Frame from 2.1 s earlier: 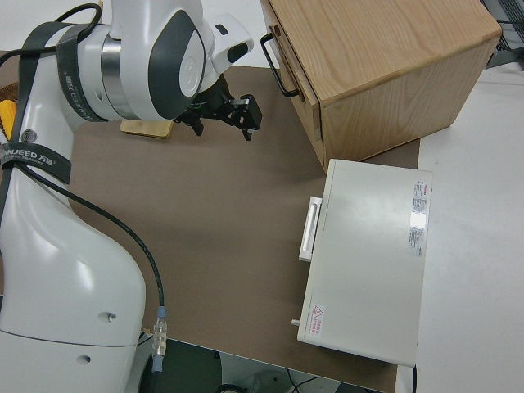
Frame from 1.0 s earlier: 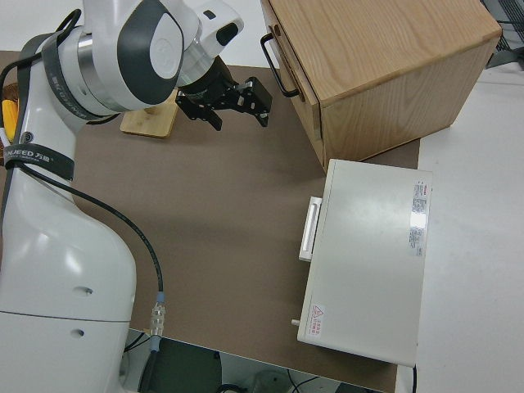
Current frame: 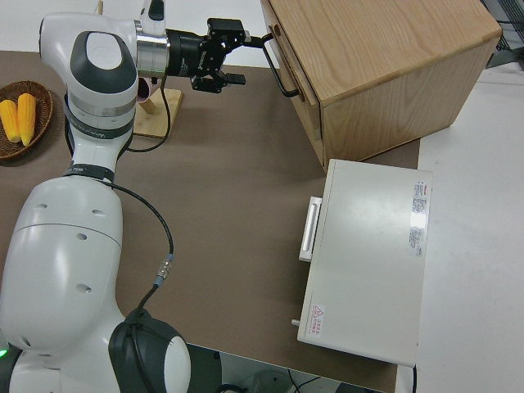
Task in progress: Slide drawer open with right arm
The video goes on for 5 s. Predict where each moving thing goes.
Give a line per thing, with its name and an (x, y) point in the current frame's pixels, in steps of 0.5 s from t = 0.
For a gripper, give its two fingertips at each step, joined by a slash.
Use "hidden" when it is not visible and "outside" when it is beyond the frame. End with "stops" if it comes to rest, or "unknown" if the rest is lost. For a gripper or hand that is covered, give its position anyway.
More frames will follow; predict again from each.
wooden drawer with black handle: (346, 51) (346, 51) (346, 51) (346, 51) (346, 51) (344, 52) (333, 56) (319, 61) (298, 70) (277, 78) (260, 85)
robot's right gripper: (262, 43)/(247, 78) (261, 40)/(255, 73) (263, 56)/(262, 82) (265, 53)/(267, 77) (274, 48)/(277, 70) (278, 56)/(278, 62) (272, 58)/(273, 64) (252, 66)/(253, 71) (228, 76)/(230, 81) (207, 84)/(209, 89) (185, 93)/(188, 98)

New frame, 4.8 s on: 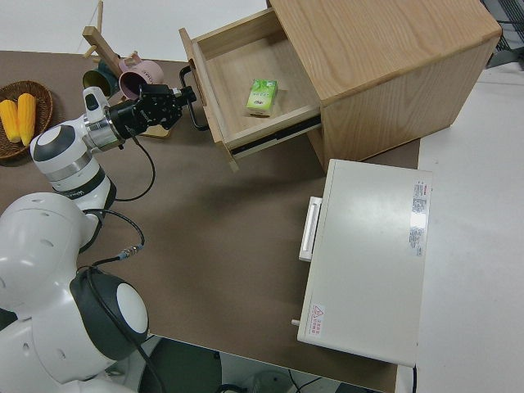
wooden drawer with black handle: (264, 84) (255, 87) (247, 90) (239, 93) stops
small green tissue pack: (262, 97) (253, 101) (244, 105) (236, 109) stops
robot's right gripper: (192, 90)/(195, 95) (174, 98)/(177, 103) (166, 101)/(169, 106) (166, 101)/(169, 106) (153, 95)/(163, 111) (147, 92)/(162, 114) (143, 96)/(150, 117) (141, 106)/(135, 124) (158, 110)/(138, 120) (182, 115)/(148, 119) (226, 120)/(183, 118)

